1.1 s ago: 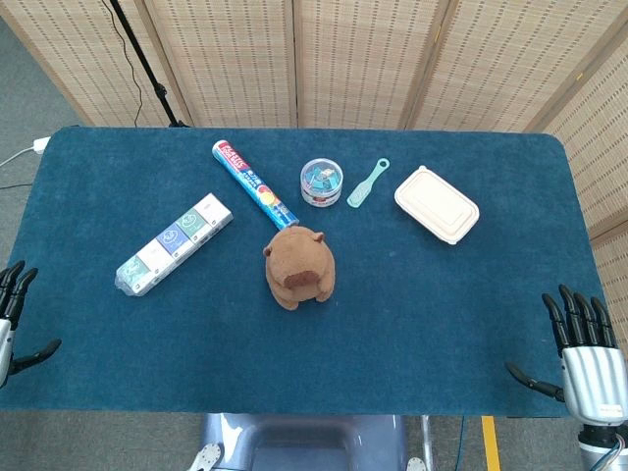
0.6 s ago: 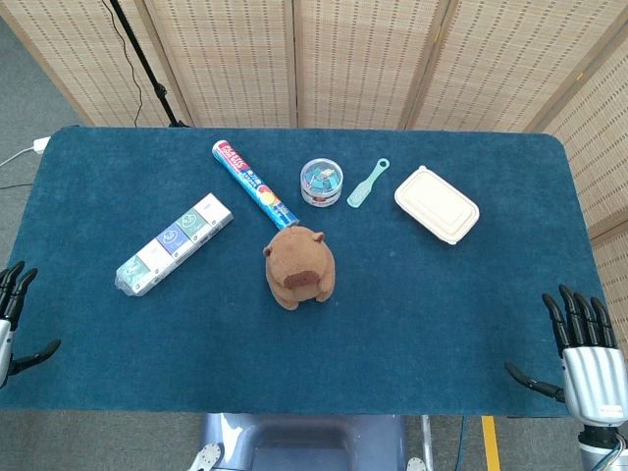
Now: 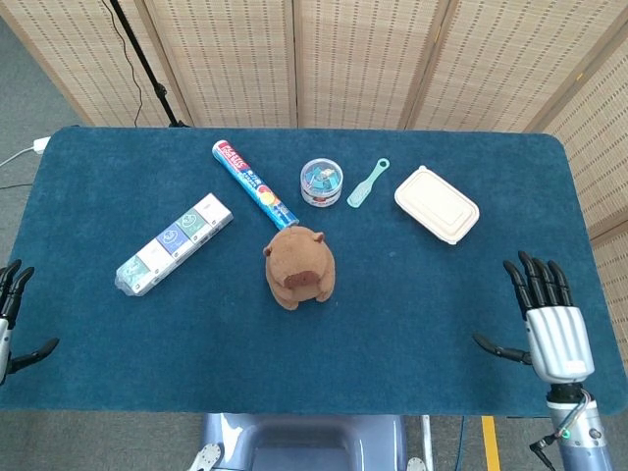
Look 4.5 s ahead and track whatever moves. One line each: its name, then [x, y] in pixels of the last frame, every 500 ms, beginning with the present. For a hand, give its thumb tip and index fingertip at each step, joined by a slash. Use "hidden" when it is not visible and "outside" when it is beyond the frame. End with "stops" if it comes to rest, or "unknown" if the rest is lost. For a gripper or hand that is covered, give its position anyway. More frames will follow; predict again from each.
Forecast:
left robot hand: [57, 339]/[33, 268] [56, 338]/[32, 266] [56, 337]/[31, 264] [55, 336]/[30, 263] [53, 336]/[27, 263] [51, 336]/[23, 263] stops
right robot hand: [475, 336]/[506, 262] [408, 306]/[428, 232] [340, 282]/[354, 209] [287, 268]/[302, 198] [258, 266]/[275, 199] [254, 268]/[269, 203] [251, 264]/[268, 202] [260, 268]/[276, 208] [250, 263]/[265, 196] [279, 256]/[293, 180]

